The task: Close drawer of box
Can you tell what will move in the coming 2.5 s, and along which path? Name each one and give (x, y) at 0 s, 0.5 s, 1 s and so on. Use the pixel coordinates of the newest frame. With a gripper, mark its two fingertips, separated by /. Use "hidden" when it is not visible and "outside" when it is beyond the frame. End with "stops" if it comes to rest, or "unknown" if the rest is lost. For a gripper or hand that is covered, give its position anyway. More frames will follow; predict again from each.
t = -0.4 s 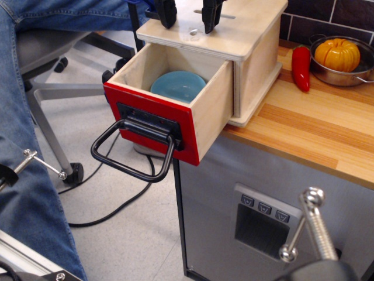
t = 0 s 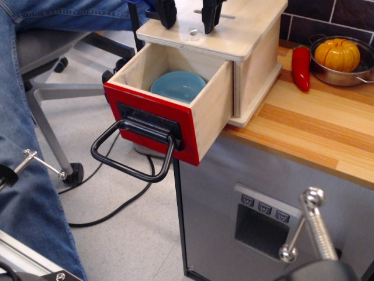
red-fronted wooden drawer: (169, 105) (169, 105) (169, 105) (169, 105) (182, 92) (195, 79)
light blue bowl: (178, 90) (178, 90) (178, 90) (178, 90) (191, 76) (203, 61)
black robot gripper: (168, 28)/(208, 33) (147, 57)/(187, 64) (119, 99)/(158, 110) (114, 124)/(153, 139) (127, 105)/(166, 119) (138, 84)/(176, 95)

